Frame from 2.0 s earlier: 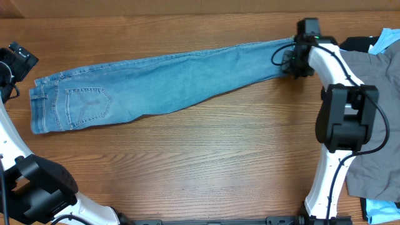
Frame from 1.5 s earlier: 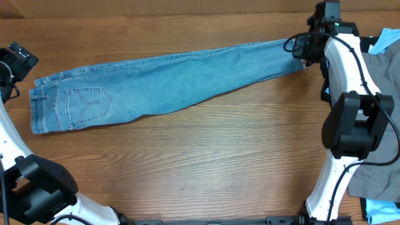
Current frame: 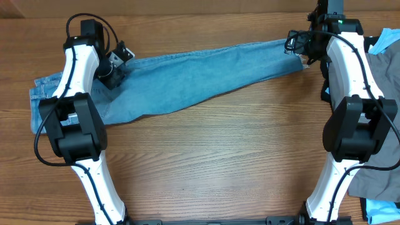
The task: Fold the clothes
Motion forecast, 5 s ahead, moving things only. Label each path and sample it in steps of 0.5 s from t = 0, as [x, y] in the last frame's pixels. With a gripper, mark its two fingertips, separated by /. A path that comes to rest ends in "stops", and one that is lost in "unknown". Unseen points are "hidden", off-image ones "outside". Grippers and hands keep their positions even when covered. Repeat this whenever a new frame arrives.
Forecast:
blue jeans: [152, 86] [152, 85] [150, 78] [150, 78] [150, 78] [151, 78] [156, 78] [162, 78] [166, 77] stops
robot's left gripper: [109, 75]/[119, 84] [108, 75]/[108, 75] [101, 57]/[102, 58] [65, 48]/[89, 51] [68, 72]/[74, 69] [81, 97]/[86, 94] [73, 100]/[77, 98] [55, 74]/[60, 71] [49, 83]/[65, 74] [42, 86]/[70, 71] [41, 84]/[69, 70]
robot's right gripper: [287, 48]/[315, 54] [287, 48]/[315, 54] [287, 48]/[315, 54] [287, 48]/[315, 54] [275, 52]/[295, 57] [241, 69]/[241, 69] [257, 73]/[257, 73] [278, 65]/[292, 66] [310, 58]/[329, 66] [300, 61]/[317, 69] [294, 59]/[297, 61]

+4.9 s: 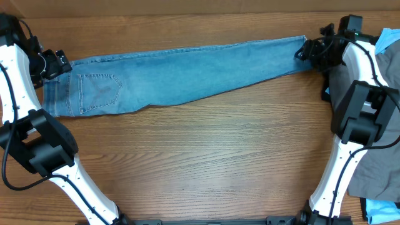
blue jeans: [166, 77] [166, 80] [183, 83] [179, 84] [169, 84] [159, 84] stops
robot's left gripper: [42, 86]/[69, 71] [39, 84]/[67, 69] [42, 80]/[68, 64] [43, 80]/[68, 64] [43, 80]/[68, 63] [43, 80]/[68, 63] [43, 80]/[68, 63] [43, 80]/[68, 63] [95, 63]/[115, 51] [145, 69]/[169, 64] [147, 70]/[168, 67]
robot's right gripper: [295, 56]/[308, 63] [299, 66]/[299, 66] [326, 69]/[326, 69] [283, 59]/[283, 59] [205, 58]/[205, 58] [191, 66]/[191, 66] [166, 86]/[166, 86] [150, 87]/[168, 76] [228, 63]/[249, 63] [246, 68]/[267, 71] [246, 68]/[268, 71]

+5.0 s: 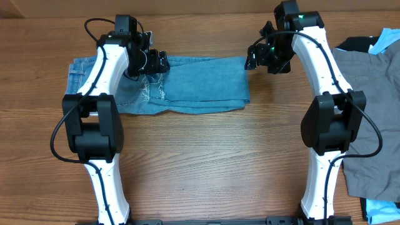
robot's left gripper: [147, 70]/[168, 67] [156, 68]/[168, 67] [164, 69]/[164, 69] [157, 66]/[157, 66] [154, 64]/[154, 64] [149, 74]/[151, 75] [128, 79]/[148, 76] [140, 75]/[159, 71] [147, 82]/[161, 79] [153, 63]/[153, 63] [139, 63]/[159, 60]

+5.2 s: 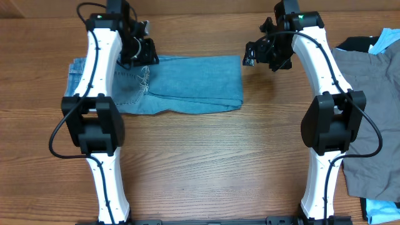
blue jeans: [154, 84] [154, 84] [154, 84] [154, 84] [153, 84] [172, 82] [185, 82] stops
robot's left gripper: [151, 63]/[158, 62] [167, 94]/[170, 94] [168, 87]/[172, 86] [167, 87]/[172, 86] [166, 86]/[171, 86] [166, 64]/[170, 64] [191, 55]/[191, 55] [188, 61]/[188, 61] [183, 65]/[183, 65] [184, 70]/[184, 70] [186, 78]/[186, 78]
robot's right gripper: [244, 64]/[269, 67] [251, 70]/[251, 70] [237, 76]/[253, 75] [227, 84]/[240, 83] [226, 81]/[234, 80] [242, 77]/[243, 77] [262, 78]/[262, 78] [262, 82]/[262, 82] stops

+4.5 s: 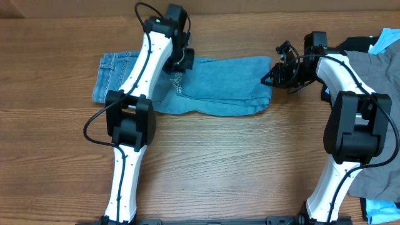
blue jeans: [183, 84] [183, 84] [183, 84] [183, 83] [183, 83] [183, 84] [184, 84] [198, 78] [218, 68] [213, 66] [205, 66]
robot's left gripper: [184, 70]/[184, 70] [186, 78]/[186, 78] [184, 85]/[185, 85] [186, 87]/[186, 87] [188, 99]/[188, 99] [187, 99]/[187, 99] [189, 110]/[189, 110] [182, 52]/[185, 52] [113, 39]/[116, 38] [115, 37]/[119, 36] [188, 56]/[188, 56]
robot's right gripper: [263, 82]/[263, 82] [263, 82]/[263, 82] [263, 80]/[263, 80] [263, 80]/[263, 80] [263, 79]/[263, 79] [263, 80]/[263, 80] [263, 80]/[263, 80] [272, 65]/[272, 65] [291, 43]/[291, 43] [243, 32]/[243, 32] [237, 31]/[237, 31]

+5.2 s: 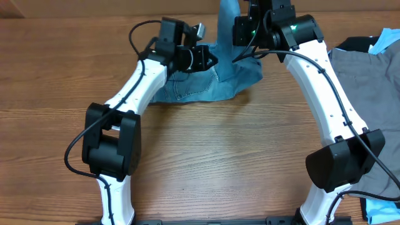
blue jeans: [204, 66] [203, 66] [202, 66] [199, 66] [197, 66] [192, 67] [186, 69] [185, 70] [185, 70] stops
robot's left gripper: [214, 59]/[214, 59] [213, 60]/[213, 60] [219, 63]/[219, 63] [223, 56]/[223, 56] [205, 50]/[205, 50] [166, 35]/[166, 35] [136, 41]/[136, 41] [123, 52]/[123, 52] [123, 53]/[123, 53] [122, 53]/[122, 53] [122, 38]/[122, 38]
robot's right gripper: [235, 32]/[235, 32] [231, 34]/[231, 34] [231, 34]/[231, 34] [218, 40]/[218, 40] [218, 38]/[218, 38] [194, 45]/[195, 45] [166, 63]/[167, 63] [157, 66]/[157, 66] [153, 70]/[153, 70] [146, 69]/[149, 68] [155, 67]/[165, 64]

